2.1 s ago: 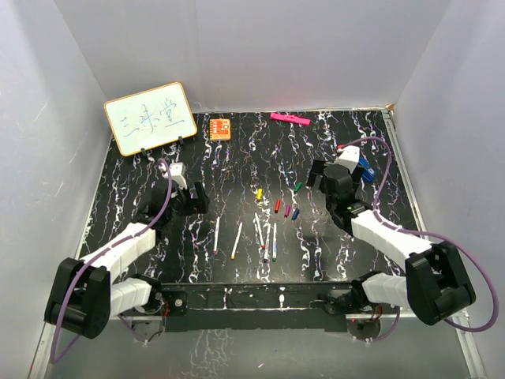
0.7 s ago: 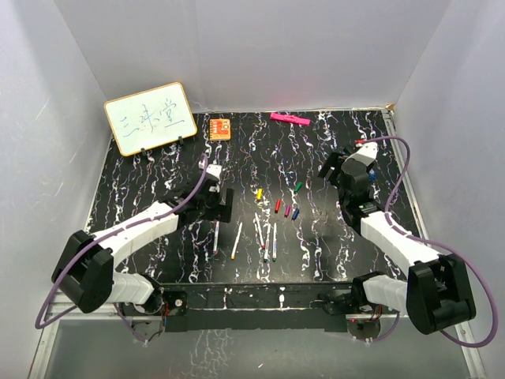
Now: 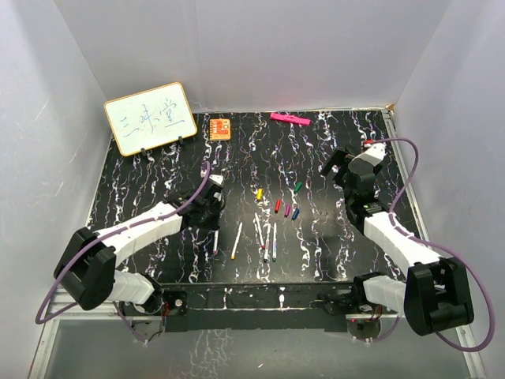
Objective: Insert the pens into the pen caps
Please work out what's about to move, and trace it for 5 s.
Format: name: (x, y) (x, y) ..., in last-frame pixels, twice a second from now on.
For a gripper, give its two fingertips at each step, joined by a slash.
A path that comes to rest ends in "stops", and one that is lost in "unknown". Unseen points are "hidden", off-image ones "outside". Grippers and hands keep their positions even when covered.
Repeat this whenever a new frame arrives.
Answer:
white pen with purple end: (216, 235) (216, 235) (216, 235) (216, 235) (216, 235) (216, 235) (216, 236) (216, 236) (217, 228) (221, 218) (224, 214)
robot's left gripper: (215, 225)/(218, 225) (211, 231)/(221, 232) (211, 232)/(222, 234) (212, 234)/(222, 236) (214, 234)/(221, 236) (216, 235)/(221, 236) (219, 237)/(219, 237) (219, 236)/(219, 236) (219, 231)/(220, 231) (219, 217)/(220, 217) (226, 216)/(226, 216)
robot's right gripper: (328, 159)/(352, 169) (325, 160)/(349, 169) (325, 160)/(349, 169) (326, 162)/(349, 171) (326, 161)/(350, 170) (327, 161)/(350, 170) (328, 161)/(351, 170) (326, 167)/(346, 175) (312, 174)/(326, 177) (294, 198)/(303, 197) (286, 204)/(292, 203)

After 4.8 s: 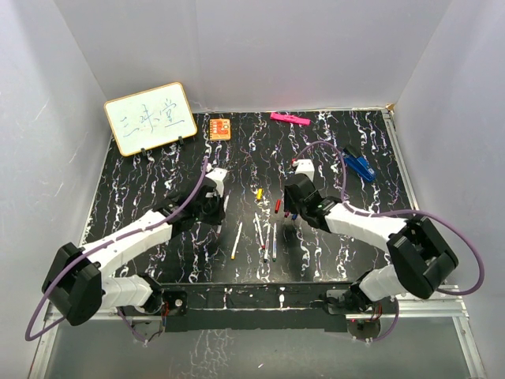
white pen with purple end: (223, 214) (226, 213) (225, 215) (225, 216) (225, 216) (224, 216) (223, 217) (232, 215) (249, 211) (265, 207) (267, 206)
purple pen cap: (287, 211) hidden hidden hidden hidden hidden hidden hidden hidden (274, 174) (273, 174)
robot's left gripper: (224, 215)/(224, 215) (227, 214)/(228, 214) (226, 217)/(226, 217) (226, 217)/(226, 217) (226, 217)/(226, 217) (226, 217)/(226, 217) (224, 217)/(225, 217) (225, 215)/(225, 215) (255, 204)/(255, 204) (268, 208)/(268, 208) (270, 208)/(270, 208)
robot's right gripper: (288, 200)/(294, 200) (284, 207)/(290, 206) (284, 208)/(291, 207) (283, 206)/(289, 206) (284, 207)/(290, 207) (286, 207)/(291, 208) (288, 208)/(289, 208) (280, 190)/(282, 190) (275, 164)/(276, 164) stops

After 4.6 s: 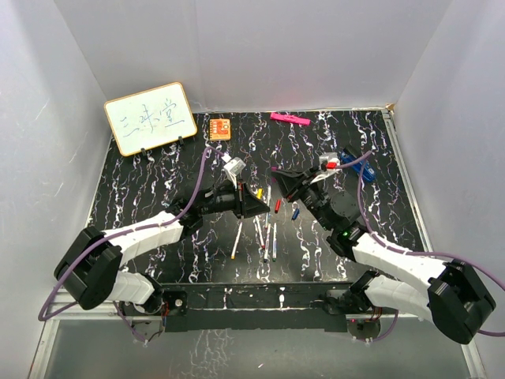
white pen with purple end: (267, 206) (267, 206) (267, 205) (267, 205) (267, 205) (267, 205) (266, 204) (263, 202) (257, 200) (250, 199) (235, 187)
purple pen cap: (274, 174) (272, 174) (271, 174) (271, 174) (271, 175) (269, 180) (267, 182) (264, 184) (257, 183) (250, 181) (235, 170)
robot's left gripper: (269, 208)/(269, 208) (270, 208)/(270, 209) (270, 208)/(270, 208) (269, 207)/(270, 207) (269, 207)/(269, 207) (269, 206)/(269, 206) (269, 203)/(269, 203) (263, 200)/(263, 200) (257, 200)/(257, 200) (250, 196)/(250, 197) (242, 170)/(242, 170)
robot's right gripper: (274, 170)/(275, 170) (274, 169)/(275, 169) (272, 171)/(273, 170) (272, 171)/(273, 170) (271, 172)/(272, 171) (270, 176)/(271, 175) (267, 181)/(268, 180) (263, 181)/(264, 181) (257, 184)/(258, 183) (249, 184)/(250, 183) (248, 209)/(248, 209)

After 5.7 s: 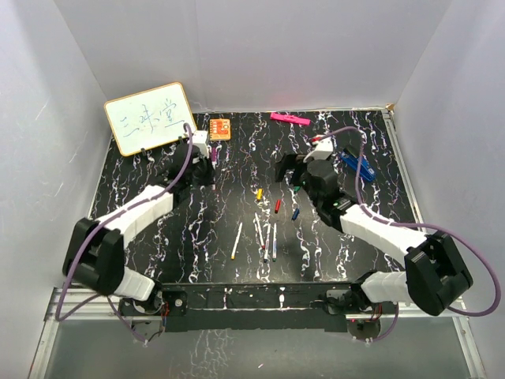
white pen with purple end: (214, 171) (216, 183) (214, 187) (214, 187) hidden (214, 187) stops
purple pen cap: (214, 155) (219, 167) (218, 172) hidden hidden (217, 173) stops
robot's left gripper: (215, 172)/(216, 172) (215, 182)/(215, 182) (211, 185)/(218, 186) (206, 179)/(220, 179) (217, 204)/(231, 207) (226, 230)/(239, 235) (227, 235)/(240, 241) (229, 236)/(235, 239) (230, 237)/(235, 239) stops
robot's right gripper: (274, 164)/(299, 164) (278, 159)/(304, 157) (278, 161)/(304, 160) (279, 163)/(304, 163) (281, 168)/(304, 169) (283, 168)/(305, 170) (282, 168)/(304, 170) (283, 168)/(304, 170) (283, 169)/(304, 171) (283, 169)/(304, 171) (283, 174)/(302, 176)

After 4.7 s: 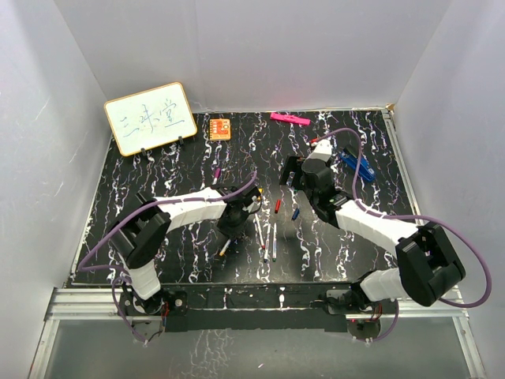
white pen with yellow end: (230, 240) (228, 238) (224, 222) (215, 220) (215, 220) (215, 219) (213, 217) (214, 219) (231, 215) (258, 209) (269, 206)
yellow pen cap: (259, 194) (259, 194) (259, 194) (259, 194) hidden hidden hidden hidden hidden (277, 163) (276, 165)
robot's left gripper: (232, 240)/(232, 240) (230, 238)/(231, 238) (224, 218)/(225, 218) (217, 216)/(217, 216) (216, 215)/(217, 215) (216, 213)/(216, 213) (214, 211)/(214, 211) (215, 214)/(215, 214) (230, 212)/(230, 212) (261, 208)/(262, 208) (272, 205)/(272, 205)
robot's right gripper: (283, 169)/(304, 171) (282, 178)/(300, 179) (260, 183)/(278, 182) (255, 193)/(269, 191) (254, 193)/(265, 192) (255, 193)/(263, 192) (258, 196)/(258, 196) (257, 195)/(258, 195) (278, 167)/(279, 167) stops

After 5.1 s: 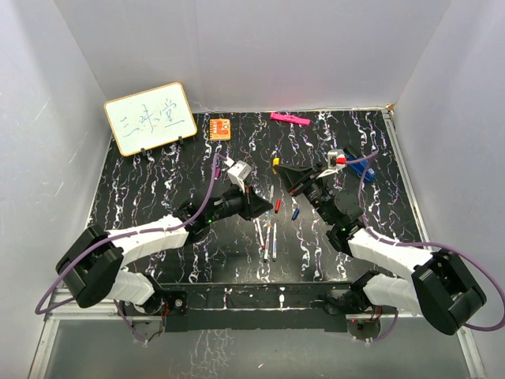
white pen with yellow end: (270, 205) (271, 203) (271, 202) (270, 200) (269, 199) (268, 197) (266, 195) (262, 190) (256, 188) (252, 185) (235, 190)
yellow pen cap: (275, 165) (271, 167) (271, 168) (271, 169) (270, 170) (268, 172) (266, 173) (261, 169) (256, 169) (253, 165) (236, 171)
robot's left gripper: (272, 205)/(272, 205) (273, 202)/(273, 202) (273, 201)/(273, 201) (271, 199)/(271, 200) (271, 199)/(271, 199) (269, 196)/(270, 197) (268, 192)/(268, 192) (261, 185)/(261, 185) (256, 185)/(256, 185) (252, 183)/(252, 183) (236, 186)/(236, 186)
robot's right gripper: (277, 164)/(277, 164) (273, 166)/(273, 166) (272, 167)/(273, 167) (272, 169)/(272, 169) (271, 170)/(272, 169) (269, 174)/(269, 174) (266, 175)/(267, 175) (260, 171)/(261, 171) (255, 171)/(256, 171) (255, 163)/(258, 163) (270, 149)/(296, 147)

